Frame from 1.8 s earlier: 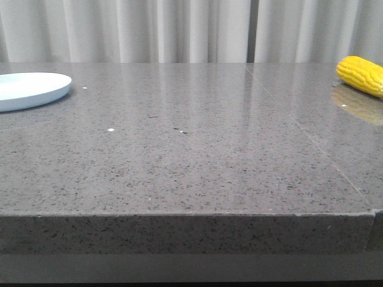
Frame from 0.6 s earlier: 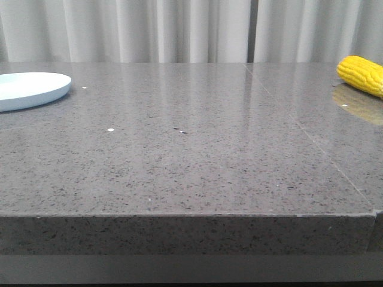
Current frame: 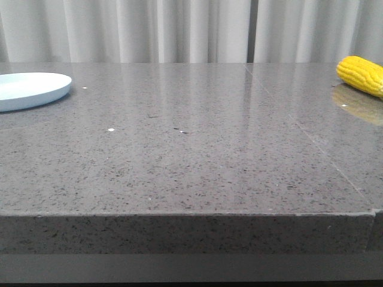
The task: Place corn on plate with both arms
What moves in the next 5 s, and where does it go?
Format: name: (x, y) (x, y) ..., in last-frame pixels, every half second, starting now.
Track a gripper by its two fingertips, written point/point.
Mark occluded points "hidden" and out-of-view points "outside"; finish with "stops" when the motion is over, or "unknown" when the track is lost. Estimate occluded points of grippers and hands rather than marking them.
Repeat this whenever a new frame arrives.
light blue plate: (14, 91) (14, 91) (14, 91) (14, 91) (14, 91) (14, 91) (14, 91) (14, 91) (24, 73) (35, 51) (115, 46)

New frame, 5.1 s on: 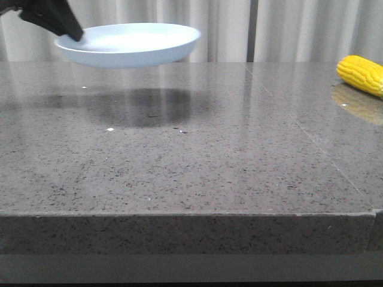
light blue plate: (127, 45) (185, 93) (187, 112) stops
yellow corn cob: (369, 78) (369, 78) (369, 78) (369, 78) (369, 78) (369, 78) (369, 78) (369, 78) (369, 78) (368, 76) (343, 42)
left gripper: (71, 43)/(80, 39) (125, 84)/(134, 81) (123, 96)/(147, 86) outside outside outside outside outside outside outside outside
right gripper: outside outside outside outside outside outside outside outside outside (347, 75)/(382, 72) (321, 44)/(354, 39)

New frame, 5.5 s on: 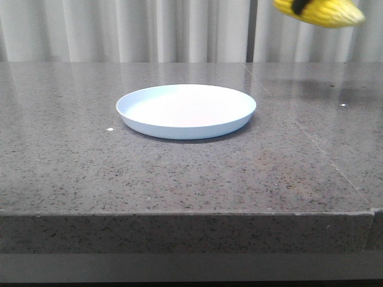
yellow corn cob: (319, 9) (264, 45) (208, 81) (187, 95) stops
right gripper: (296, 14)/(327, 7) (238, 51)/(273, 43) (181, 88)/(219, 79) outside outside outside outside outside outside outside outside

